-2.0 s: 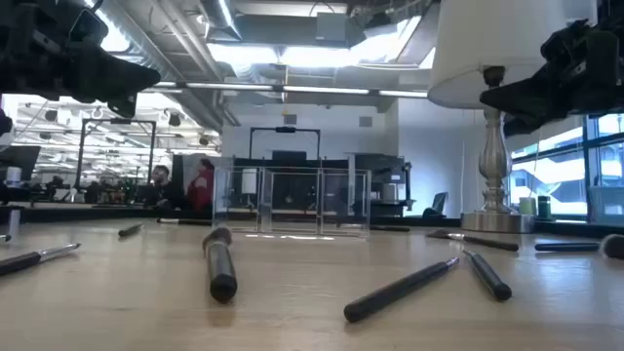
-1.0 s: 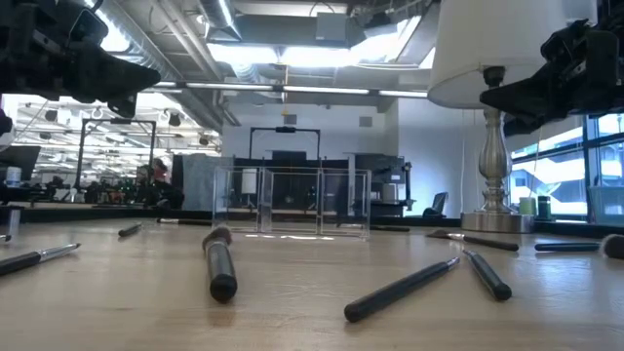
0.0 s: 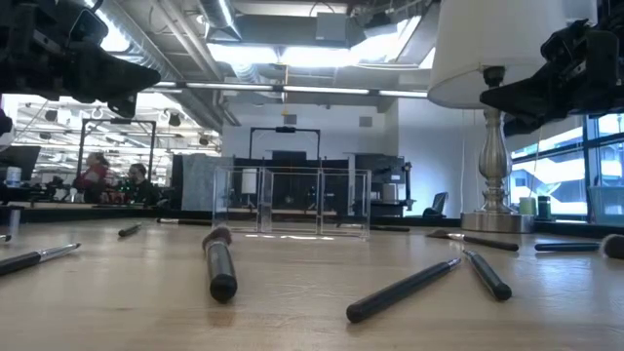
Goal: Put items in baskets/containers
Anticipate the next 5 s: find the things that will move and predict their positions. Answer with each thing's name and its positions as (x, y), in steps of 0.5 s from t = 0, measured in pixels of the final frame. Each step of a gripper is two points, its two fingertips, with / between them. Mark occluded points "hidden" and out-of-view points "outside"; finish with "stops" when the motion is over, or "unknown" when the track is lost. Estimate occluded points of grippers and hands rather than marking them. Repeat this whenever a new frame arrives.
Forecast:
robot's left gripper: (159, 78)/(158, 77) (159, 78)/(158, 77) (162, 79)/(161, 79) (170, 56)/(169, 56) (177, 95)/(177, 95) (186, 119)/(186, 119) (183, 146)/(184, 145) (176, 154)/(180, 153) (212, 130)/(215, 129) (223, 137)/(224, 136) (212, 163)/(214, 163)
robot's right gripper: (481, 101)/(480, 102) (481, 95)/(481, 96) (475, 96)/(475, 98) (472, 108)/(473, 116) (461, 158)/(465, 166) (456, 174)/(460, 179) (456, 181)/(460, 184) (451, 184)/(456, 187) (469, 202)/(474, 209) (450, 185)/(458, 188) (439, 227)/(451, 226)

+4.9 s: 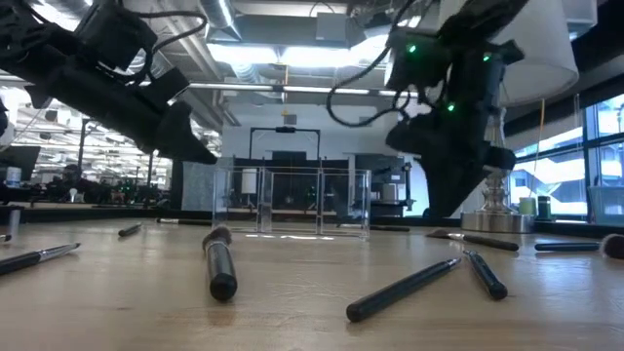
fluffy angled blush brush: (473, 240) (476, 239) (459, 221) (362, 131) (293, 129) (284, 172) (281, 189) stops
robot's left gripper: (214, 161)/(215, 161) (213, 161)/(215, 161) (210, 145)/(212, 146) (217, 146)/(218, 146) (216, 144)/(218, 144) (213, 145)/(215, 146) stops
robot's right gripper: (434, 217)/(444, 217) (438, 244)/(456, 242) (439, 250)/(440, 250) (355, 111)/(355, 111) (292, 101)/(292, 101) (291, 116)/(299, 119) (292, 92)/(303, 95) (295, 87)/(305, 88) (322, 124)/(332, 127) (322, 165)/(332, 167) (333, 216)/(341, 214)

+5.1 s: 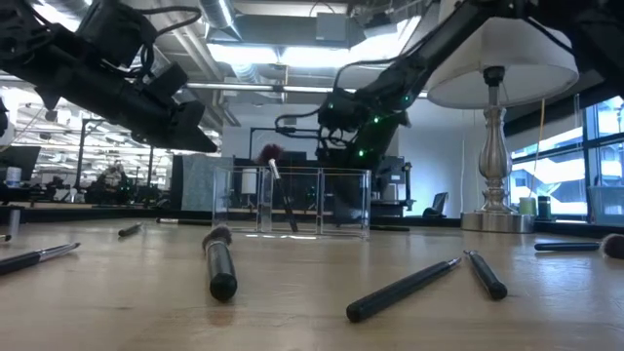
small black and silver brush: (373, 227) (373, 227) (348, 200) (256, 184) (172, 223) (161, 224) (155, 225) (141, 224) (136, 195) (197, 119) (267, 84)
flat foundation brush: (131, 230) (131, 230) (131, 230) (131, 230) (131, 230) (131, 230) (131, 230) (116, 230) (83, 231) (71, 233) (71, 232)
slim eyeshadow brush: (4, 238) (4, 238) (4, 238) (4, 238) (4, 238) (4, 238) (4, 238) (4, 238) (16, 241) (35, 245) (35, 245)
robot's left gripper: (212, 149)/(216, 149) (212, 152)/(217, 152) (210, 153)/(214, 154) (210, 166)/(213, 166) (215, 172)/(217, 173) (212, 177)/(209, 177) (175, 219)/(162, 222) (174, 234)/(167, 238) (188, 212)/(188, 212) (250, 84)/(250, 84) (273, 56)/(273, 56)
robot's right gripper: (336, 222)/(343, 220) (339, 227)/(344, 227) (336, 211)/(336, 211) (295, 97)/(295, 97) (306, 104)/(308, 105) (316, 87)/(320, 92) (337, 99)/(342, 105) (346, 72)/(349, 82) (346, 72)/(350, 81) (348, 78)/(353, 86) (371, 66)/(376, 73)

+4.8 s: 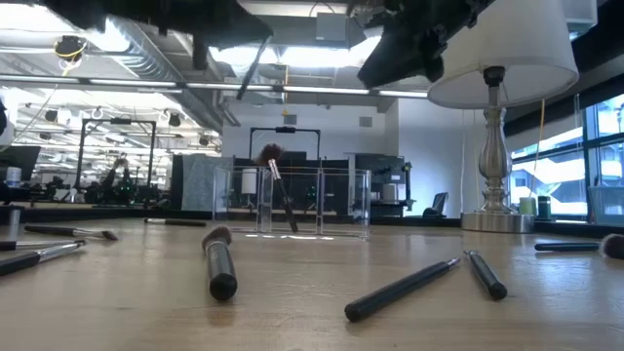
small black and silver brush: (253, 68) (288, 107) (301, 189) (298, 192) stops
black and silver makeup brush: (175, 222) (175, 222) (175, 222) (175, 222) (175, 222) (175, 222) (175, 222) (175, 222) (187, 200) (207, 164) (232, 139)
robot's left gripper: (271, 33)/(271, 33) (297, 69)/(297, 69) (308, 90)/(311, 87) (265, 109)/(272, 107) (169, 177)/(173, 181) (149, 204)/(155, 208) (148, 203)/(147, 210) (150, 213)/(144, 220) (146, 221)/(143, 223) (151, 188)/(151, 188) (222, 106)/(222, 107)
robot's right gripper: (362, 77)/(368, 84) (371, 64)/(377, 71) (375, 69)/(381, 75) (378, 73)/(383, 78) (378, 72)/(383, 78) (384, 80)/(389, 85) (385, 80)/(389, 85) (387, 82)/(391, 88) stops

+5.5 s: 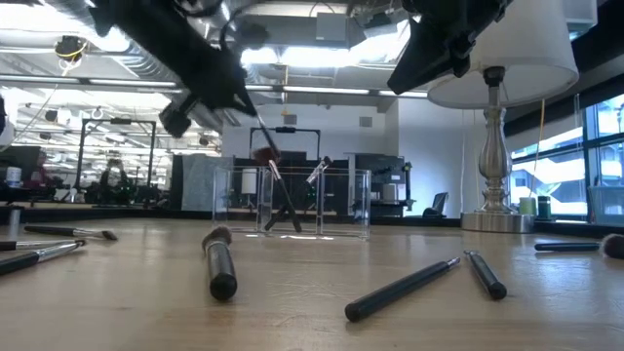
black and silver makeup brush: (265, 132) (290, 145) (289, 184) (288, 193) stops
flat foundation brush: (71, 232) (71, 232) (71, 232) (71, 232) (71, 232) (71, 232) (72, 232) (78, 232) (89, 231) (94, 231) (105, 223)
robot's left gripper: (255, 114)/(254, 114) (276, 123)/(274, 124) (285, 108)/(276, 120) (270, 76)/(267, 81) (126, 174)/(112, 174) (120, 210)/(100, 215) (113, 233)/(98, 239) (137, 228)/(136, 229) (196, 183)/(196, 183) (167, 193)/(163, 194) (153, 226)/(138, 233)

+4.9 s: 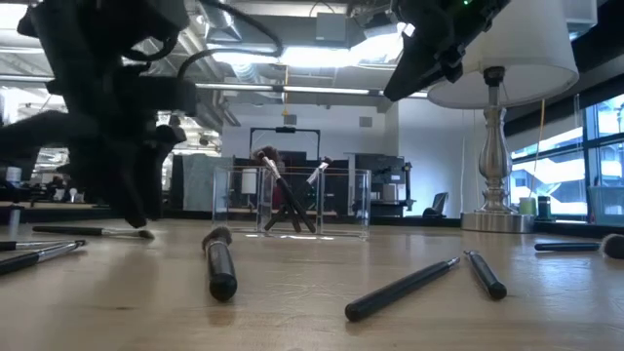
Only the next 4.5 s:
flat foundation brush: (94, 231) (149, 189) (205, 147) (260, 105) (278, 141) (296, 177) (303, 191) stops
robot's left gripper: (158, 220)/(143, 227) (151, 237)/(149, 238) (240, 140)/(239, 140) (310, 62)/(311, 62) (331, 94)/(331, 94) (330, 104)/(335, 102) (272, 79)/(274, 73) (117, 164)/(114, 157) (66, 241)/(65, 242) (97, 225)/(96, 223)
robot's right gripper: (386, 95)/(391, 99) (386, 95)/(391, 99) (386, 95)/(391, 99) (387, 96)/(392, 100) (395, 103)/(400, 106) (394, 103)/(399, 106) (395, 103)/(400, 107) (381, 84)/(385, 93) (359, 70)/(362, 77) (355, 68)/(358, 75)

